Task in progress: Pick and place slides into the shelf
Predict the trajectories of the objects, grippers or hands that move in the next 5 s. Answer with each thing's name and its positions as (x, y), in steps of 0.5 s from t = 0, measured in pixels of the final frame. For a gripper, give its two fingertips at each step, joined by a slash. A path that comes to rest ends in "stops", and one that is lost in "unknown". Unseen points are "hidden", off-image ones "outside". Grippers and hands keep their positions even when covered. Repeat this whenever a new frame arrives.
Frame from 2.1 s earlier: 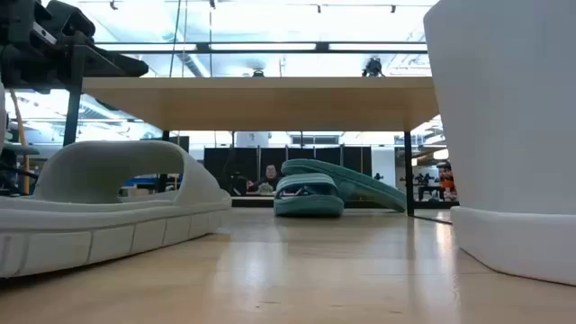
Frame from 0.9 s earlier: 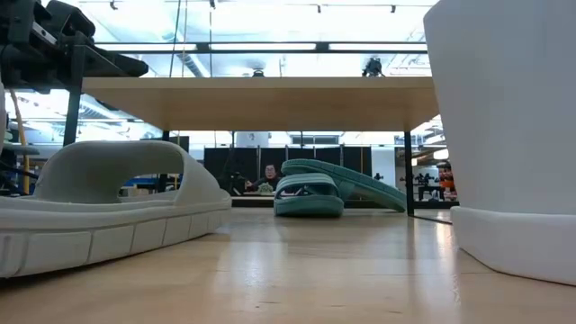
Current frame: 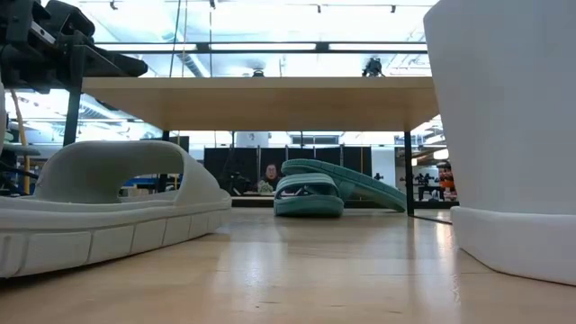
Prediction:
left gripper: (146, 68)/(140, 68) (146, 68)/(140, 68) (146, 68)/(140, 68) (146, 68)/(140, 68) (146, 68)/(134, 77) (146, 68)/(126, 92) (146, 68)/(118, 107) (145, 58)/(113, 94) (132, 23)/(114, 71) (105, 0)/(109, 54) (98, 0)/(109, 23)

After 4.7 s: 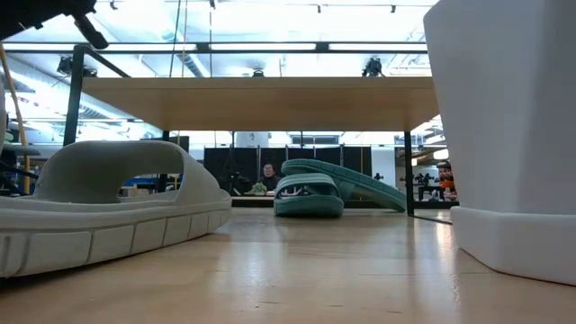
left gripper: (95, 0)/(104, 46) (99, 0)/(112, 8) outside outside (83, 15)/(50, 35) (47, 38)/(35, 46) (14, 67)/(4, 76) (4, 83)/(0, 92) (4, 83)/(0, 94) (4, 89)/(0, 98) (4, 93)/(0, 99)

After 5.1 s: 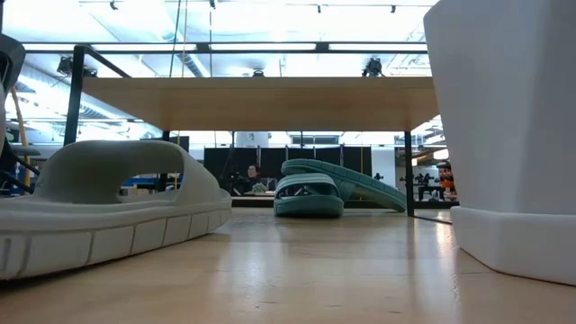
white slide sandal: (2, 117) (6, 99) (6, 92) hidden hidden hidden (43, 2) hidden hidden hidden hidden
white slide sandal: (104, 208) (98, 210) (93, 208) (88, 207) stops
left gripper: (4, 94)/(0, 99) (13, 79)/(0, 88) (4, 68)/(0, 77) outside outside outside outside outside outside (178, 13)/(164, 21) (219, 11)/(212, 14)

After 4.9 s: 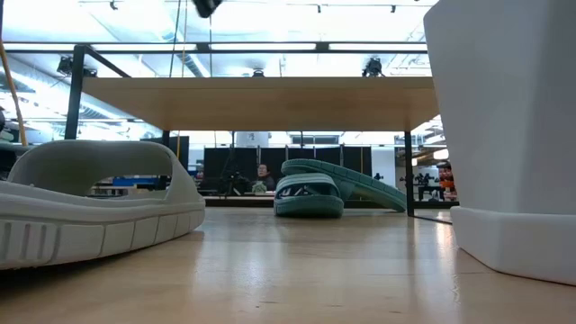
white slide sandal: hidden hidden (338, 3) (343, 4) (347, 6) (353, 4) (358, 2) (358, 1) (352, 1) (364, 4) (367, 7)
left gripper: (211, 13)/(203, 16) (254, 4)/(248, 5) (284, 0)/(274, 13) outside outside outside outside outside outside outside outside

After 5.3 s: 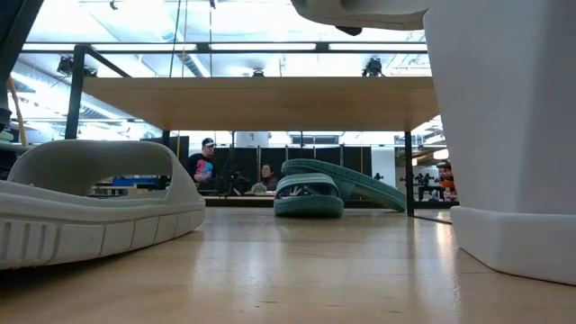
white slide sandal: (369, 8) (369, 7) (367, 9) (367, 17) (362, 29) (363, 33) (374, 28) (374, 33) (371, 40) (375, 44) (386, 49)
left gripper: outside outside outside (306, 0)/(293, 3) (291, 0)/(275, 5) (279, 0)/(262, 7) outside (233, 10)/(227, 17) (217, 5)/(213, 8) stops
right gripper: (347, 0)/(354, 33) (346, 0)/(349, 31) (345, 5)/(349, 34) (338, 1)/(340, 22) (342, 8)/(350, 23) (350, 13)/(363, 25) (355, 13)/(371, 25) (352, 22)/(370, 35) (346, 39)/(366, 49) (353, 49)/(371, 63) (363, 53)/(374, 69)

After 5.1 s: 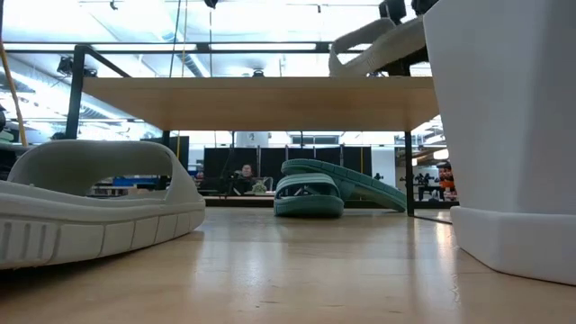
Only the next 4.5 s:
white slide sandal: (389, 50) (396, 67) stops
right gripper: (365, 53)/(374, 70) (369, 72)/(378, 85) (370, 72)/(379, 85) (372, 73)/(380, 85) (373, 73)/(382, 85) stops

